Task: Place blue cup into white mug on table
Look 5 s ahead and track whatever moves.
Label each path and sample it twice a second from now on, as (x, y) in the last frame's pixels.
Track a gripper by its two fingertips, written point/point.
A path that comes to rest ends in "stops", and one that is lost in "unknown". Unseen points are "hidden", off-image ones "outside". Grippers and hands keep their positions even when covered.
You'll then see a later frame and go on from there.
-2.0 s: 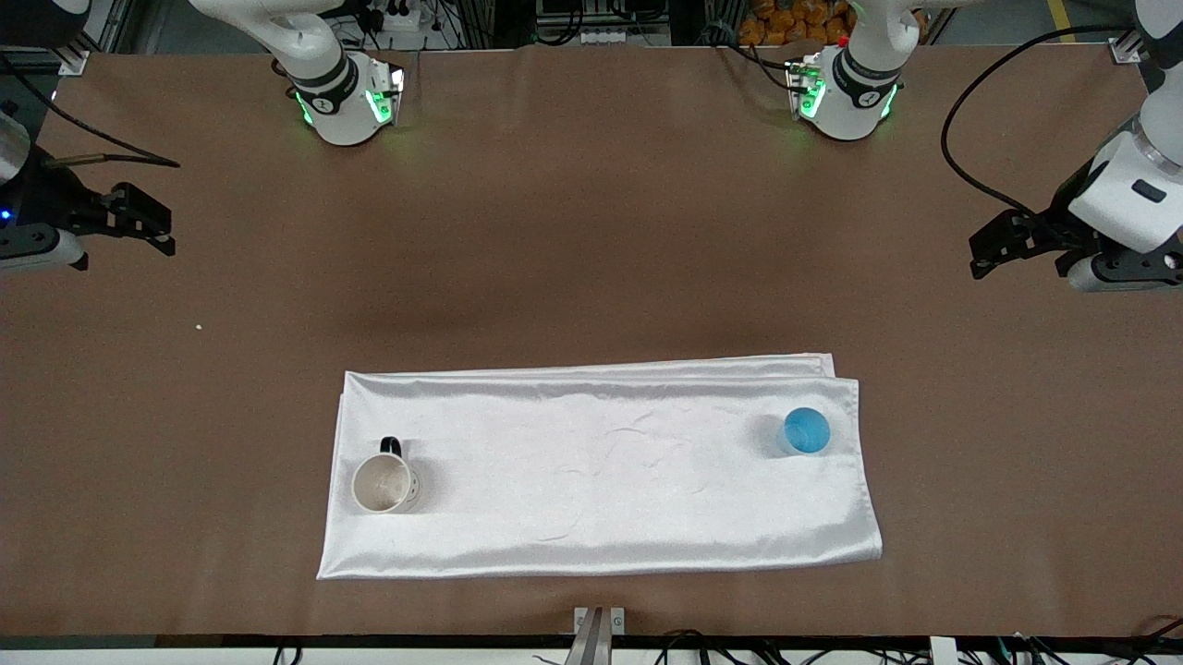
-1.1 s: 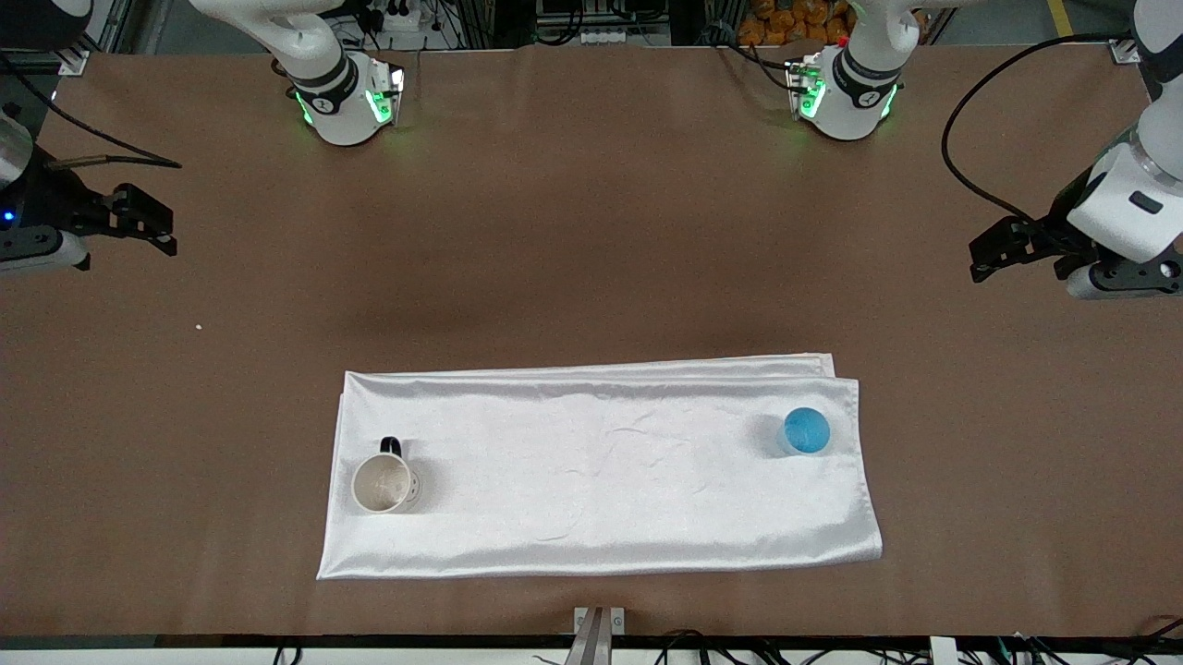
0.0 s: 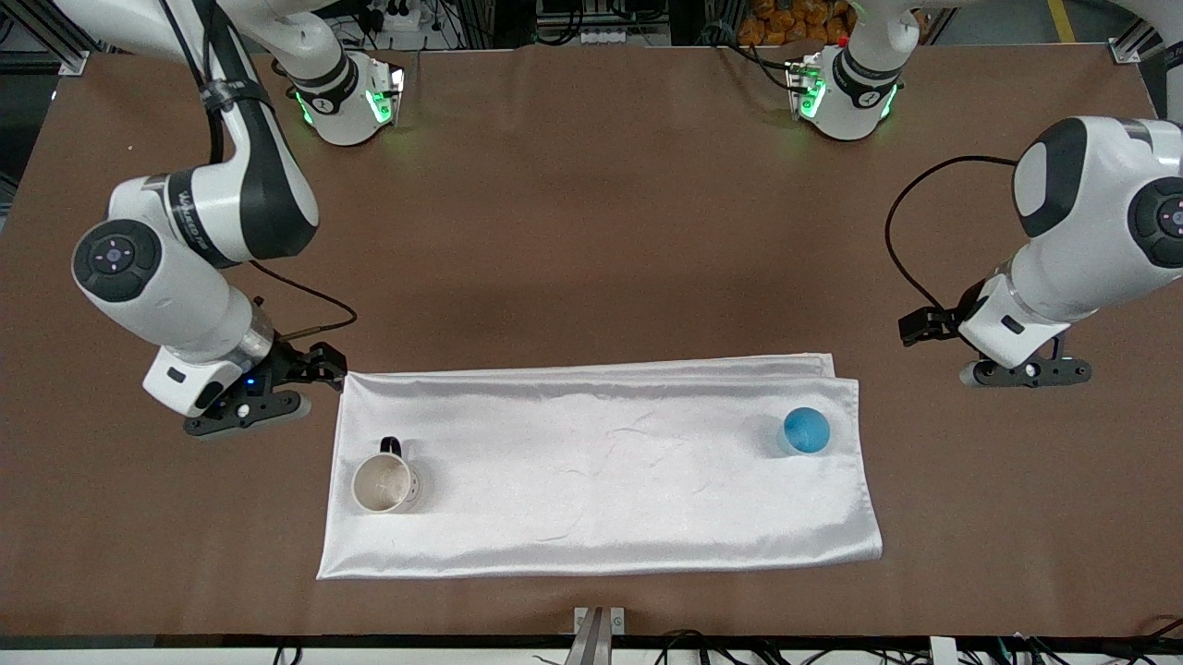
white mug: (384, 482) (384, 482) (384, 482) (384, 483) (384, 484) (384, 485) (387, 486) (388, 486) (388, 487) (388, 499) (386, 508)
robot's left gripper: (907, 341)/(970, 339) (873, 370)/(933, 367) (851, 395)/(908, 392) (827, 412)/(880, 410) (814, 419)/(866, 418) (806, 426)/(856, 425) (805, 430)/(840, 429) (805, 431)/(836, 431) (807, 432)/(831, 431) (816, 433)/(818, 433) (818, 435)/(820, 435)
robot's right gripper: (272, 400)/(335, 384) (319, 434)/(374, 421) (339, 450)/(391, 440) (344, 462)/(396, 451) (352, 468)/(403, 457) (350, 473)/(401, 462) (359, 470)/(411, 458) (361, 467)/(412, 455) (362, 469)/(412, 458) (375, 480)/(409, 472) (389, 480)/(397, 479)

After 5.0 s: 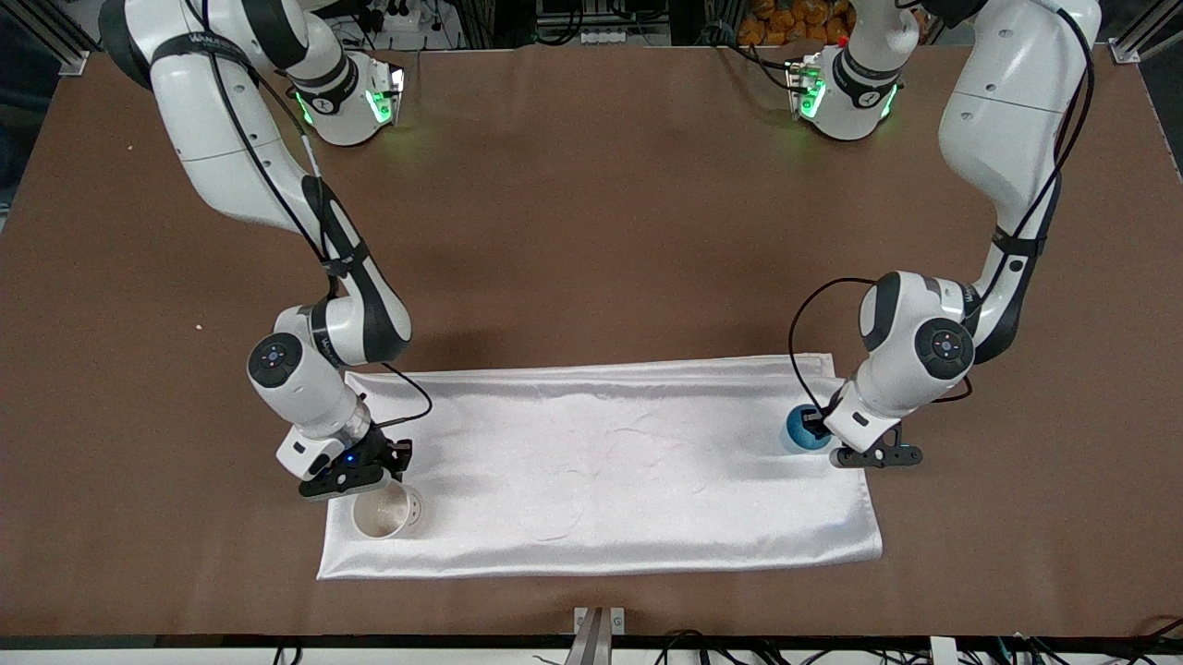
white mug: (386, 508) (386, 490) (423, 433) (460, 376) (497, 320) (511, 313) (525, 306) (536, 301) stops
blue cup: (806, 429) (810, 436) (797, 413) (785, 389) (773, 366) (762, 359) (751, 353) (742, 346) (739, 339) (701, 321) (628, 297)
robot's left gripper: (818, 435)/(820, 435) (822, 442)/(824, 442) (839, 438)/(841, 438) (840, 405)/(843, 405) (790, 377)/(793, 377) (757, 357)/(760, 358) (750, 353)/(753, 353) (765, 354)/(767, 354) (769, 350)/(771, 350) (721, 327)/(723, 327) (659, 294)/(662, 294)
robot's right gripper: (389, 480)/(397, 479) (387, 458)/(396, 456) (423, 379)/(431, 377) (440, 326)/(449, 324) (500, 290)/(508, 290) (530, 266)/(538, 266) (531, 276)/(539, 277) (541, 280)/(555, 284) (519, 271)/(564, 284) (499, 272)/(548, 282) (372, 335)/(428, 338)

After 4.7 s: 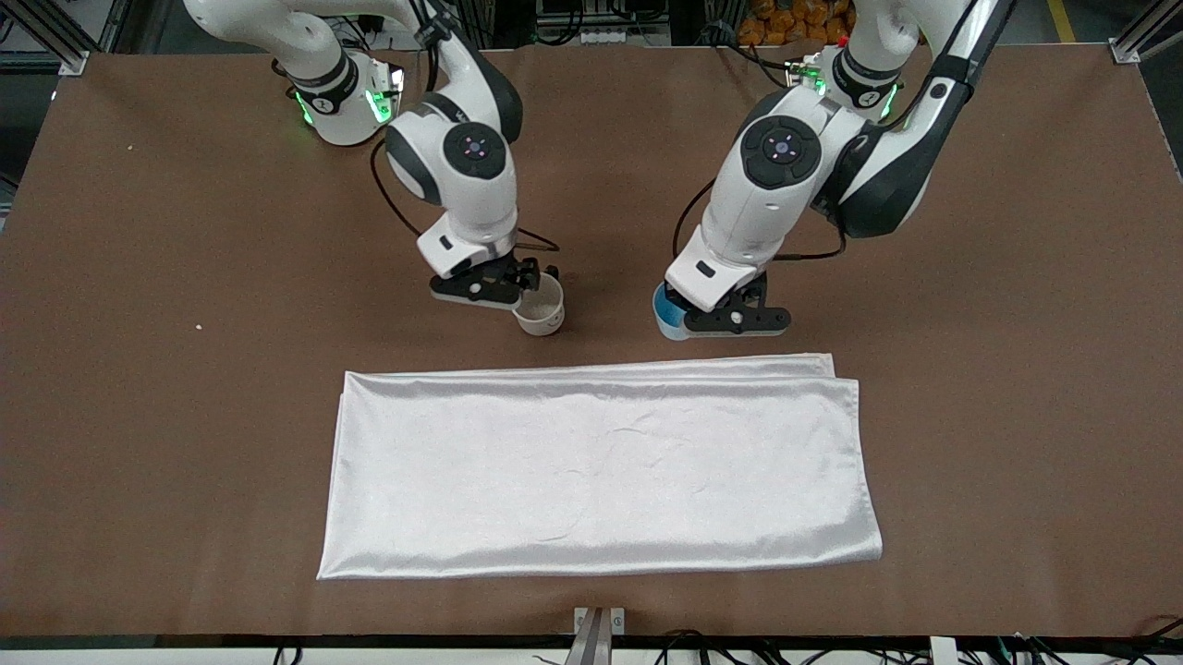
blue cup: (677, 310) (596, 289) (551, 287) (535, 286) (538, 297) stops
robot's left gripper: (697, 315)/(700, 315) (619, 284)/(622, 284) (566, 290)/(568, 290) (551, 284)/(553, 283) (545, 290)/(556, 288) (526, 301)/(574, 294) (636, 314)/(702, 302) (801, 302)/(876, 293) (931, 320)/(1008, 310) (1006, 322)/(1086, 315) (1035, 315)/(1118, 311)
robot's right gripper: (466, 286)/(518, 293) (313, 359)/(370, 359) (275, 368)/(333, 366) (262, 348)/(313, 339) (276, 321)/(326, 311) (276, 317)/(327, 307) (275, 308)/(325, 297) (263, 300)/(315, 288) (217, 277)/(273, 262) (173, 228)/(235, 209) (130, 220)/(200, 200)

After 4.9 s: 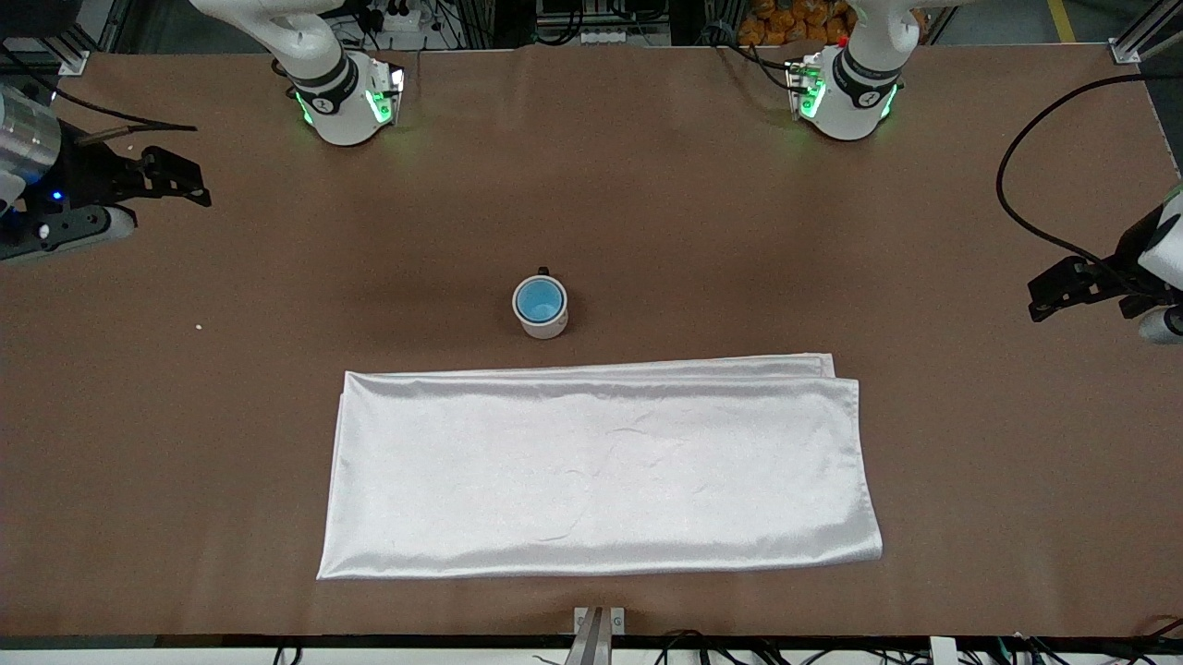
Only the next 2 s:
robot's left gripper: (1036, 316)/(1120, 312) (1001, 310)/(1084, 311) (986, 301)/(1067, 305) (980, 297)/(1058, 300) (981, 292)/(1059, 294)
robot's right gripper: (140, 219)/(207, 200) (99, 235)/(175, 219) (82, 241)/(160, 228) stops

